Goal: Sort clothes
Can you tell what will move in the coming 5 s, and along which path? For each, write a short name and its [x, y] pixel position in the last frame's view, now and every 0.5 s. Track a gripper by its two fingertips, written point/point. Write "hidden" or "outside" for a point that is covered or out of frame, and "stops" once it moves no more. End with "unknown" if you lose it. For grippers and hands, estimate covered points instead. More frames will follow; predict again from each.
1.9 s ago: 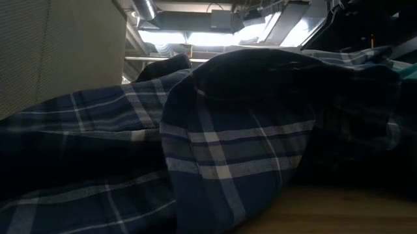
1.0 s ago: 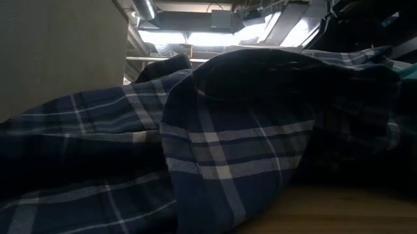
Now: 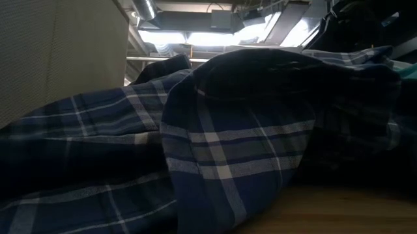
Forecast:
right gripper: [300, 53]/[313, 57] [300, 53]/[313, 57] [300, 53]/[313, 57] [300, 53]/[313, 57] [300, 53]/[313, 57] [300, 53]/[313, 57] [300, 53]/[313, 57] [300, 53]/[313, 57] [300, 51]/[312, 55] [299, 41]/[306, 44] [305, 29]/[308, 31]

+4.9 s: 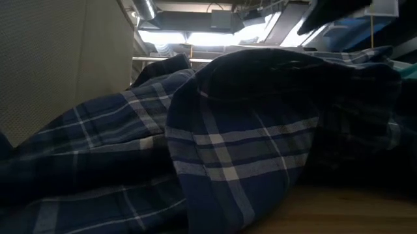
left gripper: outside outside [190, 18]/[244, 4] [263, 30]/[297, 22] [304, 50]/[324, 45] [302, 66]/[327, 60] [300, 74]/[327, 69] [302, 81]/[326, 77] [305, 84]/[319, 82] [304, 78]/[311, 77] [301, 81]/[309, 79]
right gripper: [298, 33]/[301, 35] [334, 13]/[337, 16] [367, 12]/[371, 15] outside outside outside outside outside outside outside outside

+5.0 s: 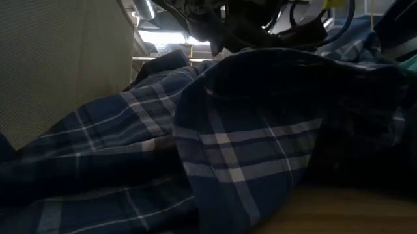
white cloth: hidden hidden [315, 27] [251, 17] [176, 8] [132, 7] [112, 7] hidden hidden hidden hidden
left gripper: [301, 81]/[309, 79] [300, 66]/[308, 65] outside outside outside outside outside outside outside outside outside
right gripper: outside outside [362, 14]/[366, 18] [354, 1]/[357, 3] [354, 1]/[356, 3] [349, 5]/[352, 8] [345, 11]/[349, 15] [345, 12]/[349, 16] [346, 12]/[349, 17] [347, 14]/[350, 18] [350, 18]/[354, 22]

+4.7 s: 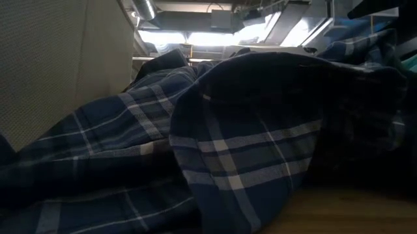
teal garment: [410, 65] [410, 65] [410, 65] [411, 67] hidden hidden [397, 49] [368, 26] [340, 24] [315, 26] [305, 38]
right gripper: [347, 14]/[351, 19] [352, 21]/[356, 25] outside outside outside outside outside outside outside outside [297, 27]/[314, 38]

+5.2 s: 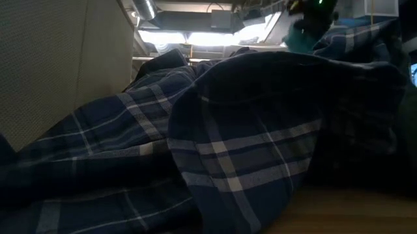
right gripper: [297, 27]/[314, 38] [300, 40]/[313, 44] [304, 52]/[313, 51] outside outside outside outside outside outside outside outside

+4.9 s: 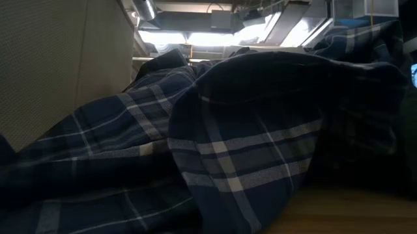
dark green garment: [409, 133] [407, 140] [403, 65] [381, 34] [365, 25] [346, 26] [328, 27] [309, 29] [301, 31] [287, 52] hidden
right gripper: outside outside outside outside outside outside outside outside [289, 14]/[304, 14] [285, 38]/[304, 49] [291, 55]/[309, 57]

